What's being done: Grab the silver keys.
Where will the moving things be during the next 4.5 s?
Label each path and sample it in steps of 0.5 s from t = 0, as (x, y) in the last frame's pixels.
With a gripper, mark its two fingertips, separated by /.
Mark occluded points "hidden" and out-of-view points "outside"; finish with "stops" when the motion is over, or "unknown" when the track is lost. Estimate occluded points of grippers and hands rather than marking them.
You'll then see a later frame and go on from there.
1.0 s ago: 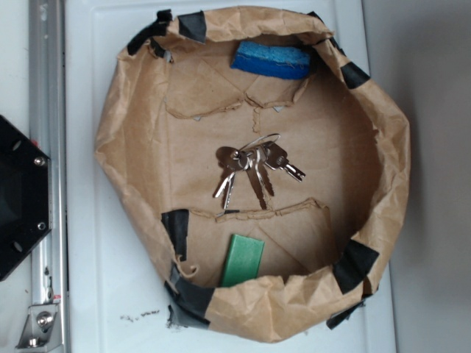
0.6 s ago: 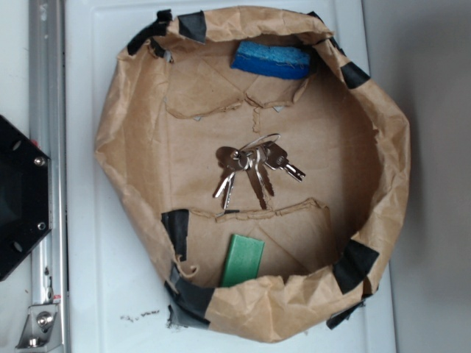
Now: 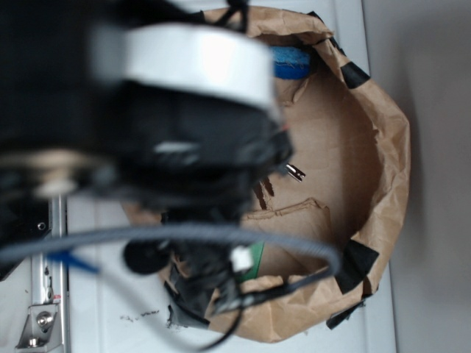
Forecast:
robot's right gripper: (163, 142)/(187, 248) (223, 120)/(254, 201) (217, 113)/(245, 180) (232, 100)/(260, 160) (234, 100)/(260, 161) (241, 116)/(268, 174) (244, 121)/(264, 165) (246, 136)/(254, 154) (243, 138)/(250, 154) (241, 153)/(248, 170)

